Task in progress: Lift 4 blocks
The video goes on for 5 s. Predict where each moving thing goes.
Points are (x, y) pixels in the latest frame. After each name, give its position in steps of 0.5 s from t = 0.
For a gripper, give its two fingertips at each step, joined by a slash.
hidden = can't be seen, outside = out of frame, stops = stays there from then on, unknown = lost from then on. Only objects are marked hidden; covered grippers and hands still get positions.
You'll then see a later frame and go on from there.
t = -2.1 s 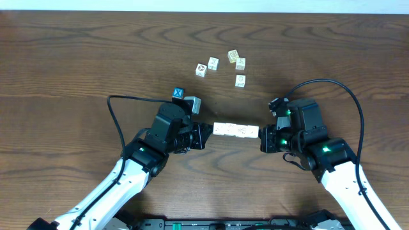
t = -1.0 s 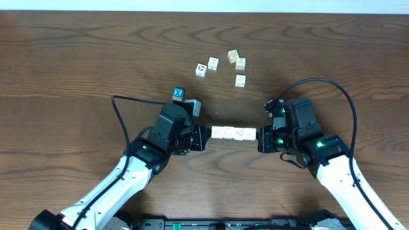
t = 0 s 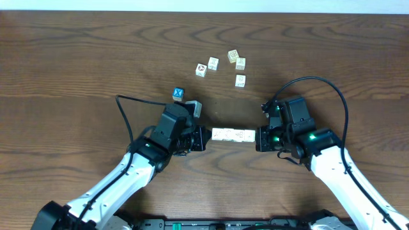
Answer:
white picture block: (217, 134) (217, 135) (217, 136) (216, 137) (217, 138) (216, 139) (215, 141) (215, 142) (214, 143) stops
white picture block: (228, 135) (228, 135) (228, 136) (227, 137) (227, 137) (227, 138) (225, 140) (225, 142) (224, 143) stops
white picture block: (239, 135) (238, 135) (238, 135) (237, 137) (237, 137) (237, 138) (236, 140) (235, 142) (234, 143) stops
white picture block: (250, 136) (249, 135) (248, 135) (247, 137) (247, 137) (247, 138) (246, 138) (245, 141) (243, 142) stops
robot's left gripper: (211, 133)/(212, 133) (211, 134)/(211, 134) (210, 136)/(211, 136) (210, 137)/(211, 137) (210, 137)/(211, 137) (210, 137)/(210, 137) (210, 142)/(211, 142) (210, 142)/(211, 142) (208, 142)/(209, 142) stops
robot's right gripper: (255, 137)/(255, 137) (254, 137)/(254, 137) (253, 135)/(253, 135) (252, 137)/(252, 137) (252, 138)/(252, 138) (251, 139)/(251, 139) (251, 138)/(251, 138) (252, 138)/(252, 138) (248, 143)/(248, 143) stops

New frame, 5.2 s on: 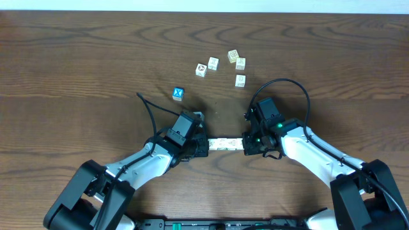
robot's left gripper: (206, 144)/(207, 144) (203, 142)/(205, 142) (179, 113)/(182, 113) (120, 95)/(143, 94) (106, 104)/(133, 101) (102, 106)/(130, 101) (88, 104)/(117, 101) (97, 125)/(123, 121) (99, 134)/(124, 129) stops
robot's right gripper: (248, 146)/(248, 146) (258, 143)/(258, 143) (255, 108)/(260, 107) (267, 56)/(299, 59) (274, 64)/(307, 67) (275, 78)/(307, 80) (275, 78)/(307, 80) (275, 78)/(307, 80) (275, 78)/(307, 80) (275, 78)/(307, 80) (285, 80)/(321, 83)

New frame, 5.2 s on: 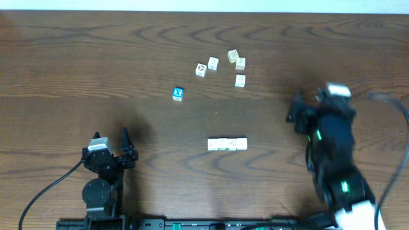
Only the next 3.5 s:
robot's right gripper: (298, 94)/(336, 101) (311, 121)/(345, 127) (309, 127)/(341, 135) stops

